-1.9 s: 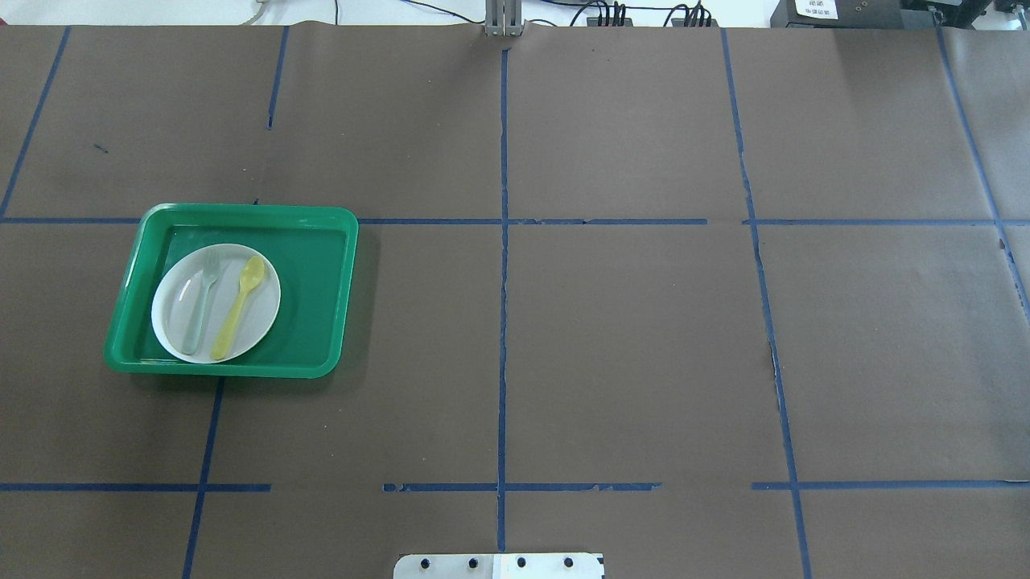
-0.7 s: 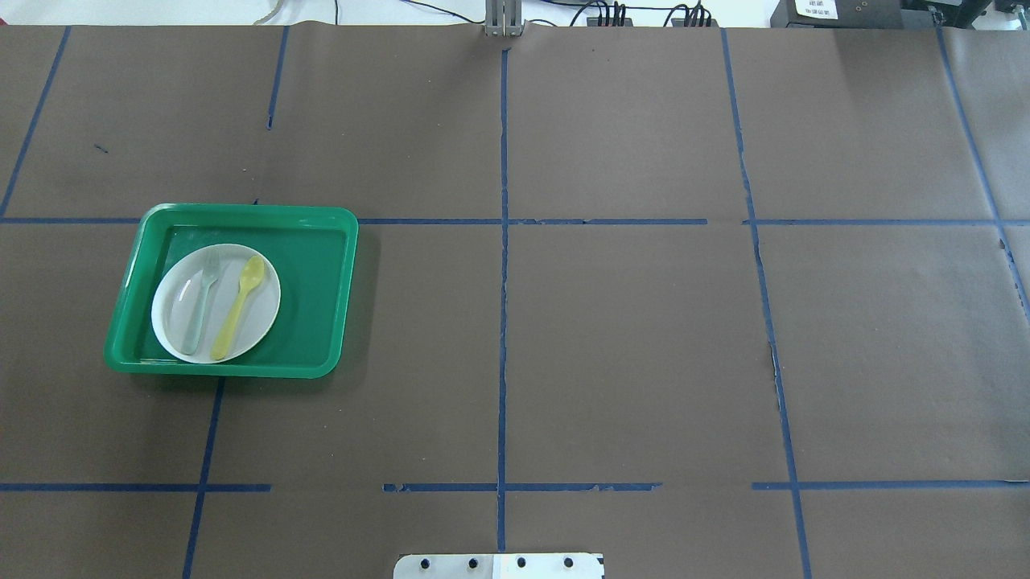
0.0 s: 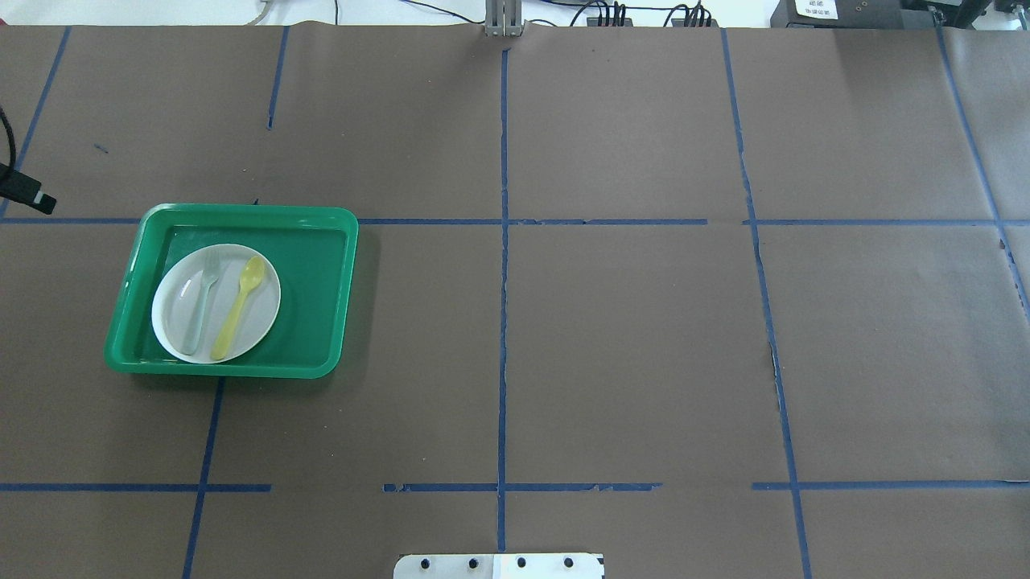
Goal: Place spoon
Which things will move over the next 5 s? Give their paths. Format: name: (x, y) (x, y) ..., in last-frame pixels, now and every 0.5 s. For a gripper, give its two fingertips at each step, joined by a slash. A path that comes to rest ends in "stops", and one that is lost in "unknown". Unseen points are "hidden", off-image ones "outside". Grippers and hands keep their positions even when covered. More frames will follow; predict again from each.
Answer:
yellow plastic spoon: (238, 307) (238, 307) (238, 307) (238, 307) (238, 307) (238, 307) (238, 307) (236, 305) (254, 297) (276, 294) (302, 293)
robot's left gripper: outside/(50, 209) (163, 232)/(213, 243) (202, 261)/(246, 274) (211, 281)/(252, 294) (216, 291)/(252, 303) (222, 295)/(249, 304) (226, 297)/(245, 303) (231, 300)/(239, 303) (239, 296)/(248, 297) (283, 288)/(293, 287) (299, 288)/(308, 287)

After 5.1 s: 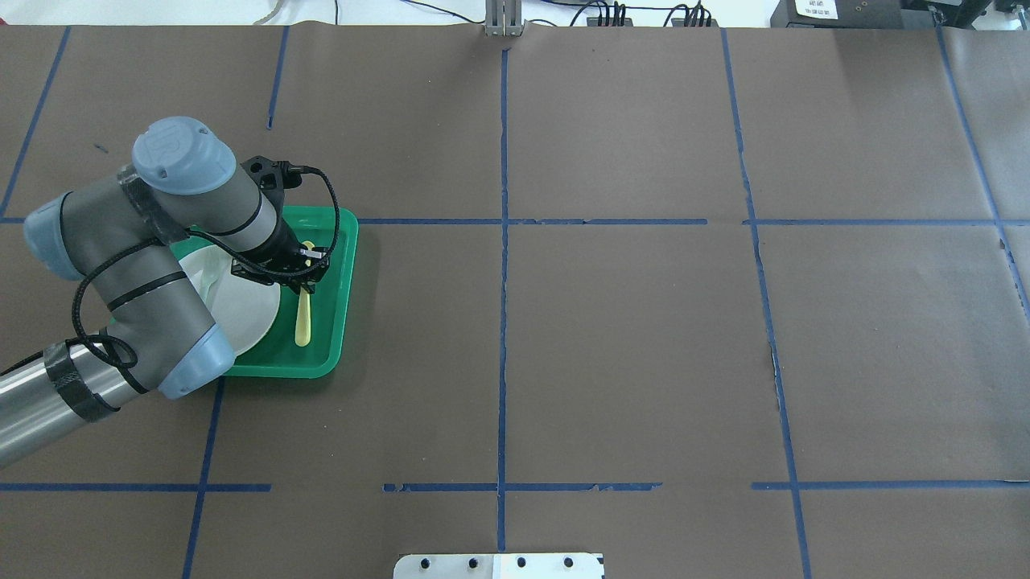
robot's left gripper: (299, 288)/(308, 288) (301, 290)/(310, 290) (300, 290)/(314, 290) (272, 245)/(295, 243) (118, 168)/(148, 166) outside outside outside outside outside outside

